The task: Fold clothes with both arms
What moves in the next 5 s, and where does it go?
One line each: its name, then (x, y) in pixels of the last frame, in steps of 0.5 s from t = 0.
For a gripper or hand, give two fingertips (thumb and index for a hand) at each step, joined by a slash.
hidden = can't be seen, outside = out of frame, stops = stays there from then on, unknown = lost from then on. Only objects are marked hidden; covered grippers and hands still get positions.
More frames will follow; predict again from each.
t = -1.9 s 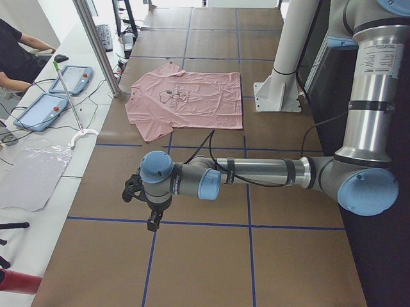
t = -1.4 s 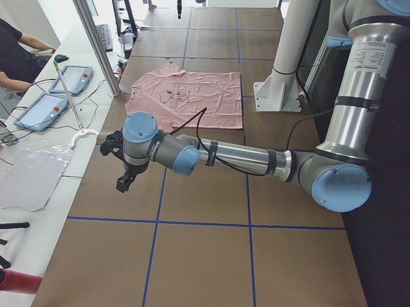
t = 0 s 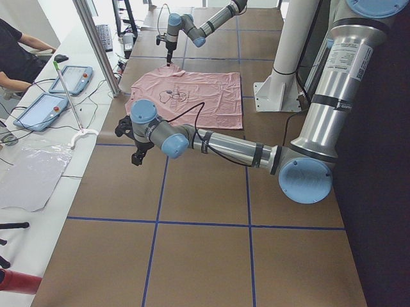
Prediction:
robot's left gripper: (140, 163)/(152, 147) (140, 164)/(152, 148) (140, 165)/(152, 149) (140, 165)/(152, 149) (140, 164)/(151, 148) (139, 163)/(151, 147) (137, 159)/(149, 143) (139, 138)/(145, 123) (141, 143)/(145, 130) (144, 145)/(147, 133) (144, 146)/(146, 136)
robot's right gripper: (169, 67)/(170, 60) (169, 67)/(169, 62) (168, 67)/(169, 64) (167, 66)/(167, 65) (164, 72)/(164, 71) (160, 80)/(160, 79) (160, 81)/(160, 77) (171, 70)/(172, 63) (178, 61)/(180, 55) stops

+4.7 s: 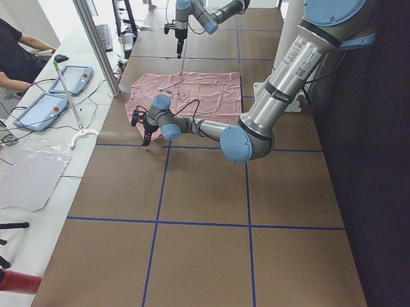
robot's left gripper: (144, 146)/(146, 134) (144, 145)/(146, 137) (145, 139)/(145, 139) (148, 120)/(148, 119) (149, 100)/(149, 100) (151, 101)/(151, 97) (162, 99)/(160, 86) (182, 110)/(182, 96) (198, 114)/(199, 99) stops
robot's right gripper: (179, 59)/(181, 53) (179, 59)/(180, 52) (179, 59)/(180, 53) (179, 59)/(180, 53) (179, 58)/(180, 52) (179, 58)/(181, 52) (184, 56)/(185, 50) (210, 61)/(212, 55) (235, 74)/(236, 68) (237, 78)/(238, 71) (236, 79)/(237, 71)

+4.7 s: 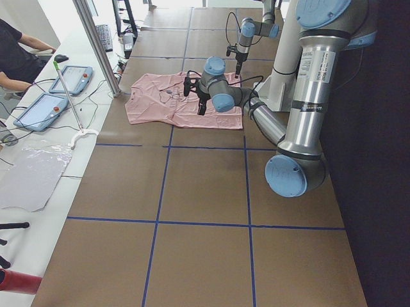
human hand on the right: (52, 53)/(56, 53) (52, 53)/(56, 53) (52, 53)/(56, 53) (52, 53)/(56, 53) (52, 53)/(56, 53) (52, 53)/(56, 53) (52, 53)/(56, 53) (52, 53)/(56, 53) (52, 53)/(56, 53) (43, 48)/(46, 48) (8, 26)/(5, 29)
robot's left gripper: (199, 114)/(200, 99) (199, 114)/(200, 99) (199, 115)/(200, 99) (198, 115)/(199, 100) (198, 116)/(199, 100) (207, 120)/(204, 106) (234, 128)/(228, 116) (243, 129)/(236, 119) stops

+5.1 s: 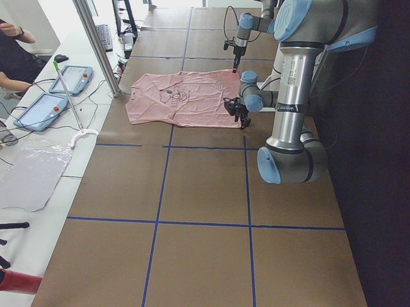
pink T-shirt: (185, 99) (185, 98) (186, 98) (197, 97) (208, 95) (202, 97) (194, 99) (190, 99) stops
robot's left gripper: (242, 130)/(236, 122) (240, 128)/(238, 125) (240, 121)/(239, 120) (247, 105)/(247, 105) (265, 92)/(265, 92) (242, 100)/(242, 100) (203, 107)/(202, 107) (170, 122)/(170, 122) (164, 122)/(164, 122) (165, 120)/(165, 119) (166, 118)/(166, 118)
robot's right gripper: (234, 73)/(234, 73) (234, 73)/(234, 73) (235, 72)/(235, 72) (242, 63)/(242, 63) (253, 53)/(253, 53) (229, 59)/(229, 59) (197, 60)/(197, 60) (177, 63)/(177, 63) (170, 67)/(170, 67) stops

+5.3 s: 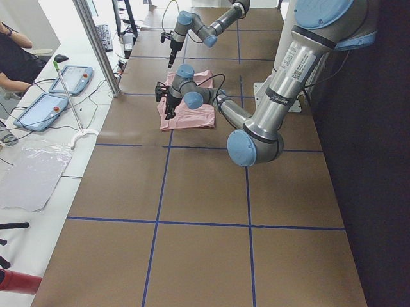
pink T-shirt: (187, 101) (187, 101) (187, 101) (187, 101) (187, 101) (187, 101) (187, 101) (187, 101) (188, 101) (198, 93) (209, 85)
robot's left gripper: (167, 120)/(166, 115) (172, 113)/(171, 100) (175, 106)/(173, 93) (176, 103)/(174, 90) (176, 101)/(174, 88) (177, 99)/(175, 86) stops
robot's right gripper: (169, 69)/(171, 63) (180, 62)/(182, 56) (201, 67)/(205, 62) (208, 73)/(212, 67) (208, 74)/(211, 68) (207, 75)/(210, 69) (207, 76)/(209, 70) (207, 74)/(208, 72) (207, 72)/(207, 72) (214, 64)/(214, 64) (239, 60)/(239, 60)

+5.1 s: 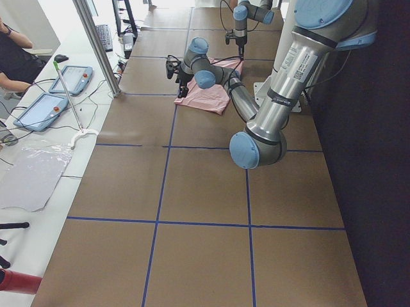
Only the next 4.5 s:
human hand on the right: outside outside outside outside outside (23, 30)/(31, 35) (21, 30)/(29, 35) (22, 31)/(28, 37) (41, 41)/(45, 44) (56, 49)/(59, 50)
robot's left gripper: (179, 98)/(177, 84) (182, 96)/(180, 82) (200, 101)/(195, 88) (218, 107)/(211, 97) (224, 113)/(216, 104) (224, 115)/(217, 107) (223, 114)/(219, 109) (221, 112)/(221, 112) (208, 113)/(208, 113) (184, 114)/(184, 114)
robot's right gripper: (242, 60)/(242, 60) (253, 63)/(253, 61) (237, 59)/(239, 54) (218, 52)/(222, 49) (212, 50)/(216, 47) stops

